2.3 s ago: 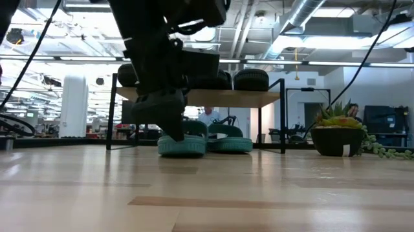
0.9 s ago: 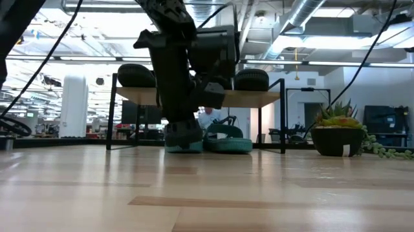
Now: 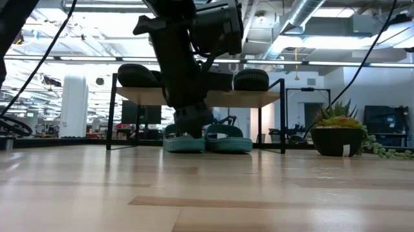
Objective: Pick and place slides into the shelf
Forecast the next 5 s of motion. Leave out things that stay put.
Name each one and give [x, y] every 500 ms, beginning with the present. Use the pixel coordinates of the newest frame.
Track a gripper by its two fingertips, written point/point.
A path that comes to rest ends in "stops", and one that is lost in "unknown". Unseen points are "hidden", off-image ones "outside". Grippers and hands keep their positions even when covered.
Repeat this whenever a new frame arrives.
robot's left gripper: [198, 132]/[199, 137] [197, 138]/[199, 143] [192, 137]/[193, 142] [191, 136]/[193, 141] [191, 135]/[192, 140] [190, 125]/[192, 130] [201, 63]/[206, 64] outside outside outside outside

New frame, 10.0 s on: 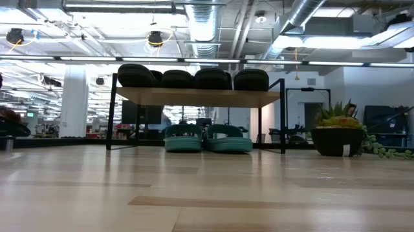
robot's left gripper: outside outside outside [128, 9]/[127, 2] [124, 10]/[123, 3] [113, 3]/outside outside outside [105, 16]/[103, 11] [107, 24]/[106, 19] [110, 34]/[108, 29]
robot's right gripper: outside outside outside outside/[339, 4] [339, 2]/[332, 11] [340, 1]/[333, 9] [340, 1]/[333, 9] [340, 1]/[333, 9] [336, 12]/[329, 19] [335, 23]/[328, 30] [336, 34]/[329, 42]

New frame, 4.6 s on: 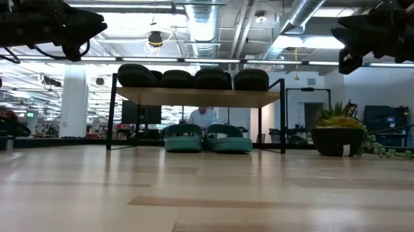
robot's left gripper: [108, 25]/[106, 19] [110, 38]/[109, 32] [111, 56]/[110, 52] [108, 51]/[104, 47] [105, 49]/[100, 45] [90, 40]/[81, 37] [97, 45]/[90, 43] [101, 50]/[95, 49] [106, 53]/[101, 52] [108, 56]/[103, 54] [108, 56]/[103, 54]
robot's right gripper: [336, 22]/[329, 30] [336, 39]/[329, 46] [334, 48]/[327, 55] stops

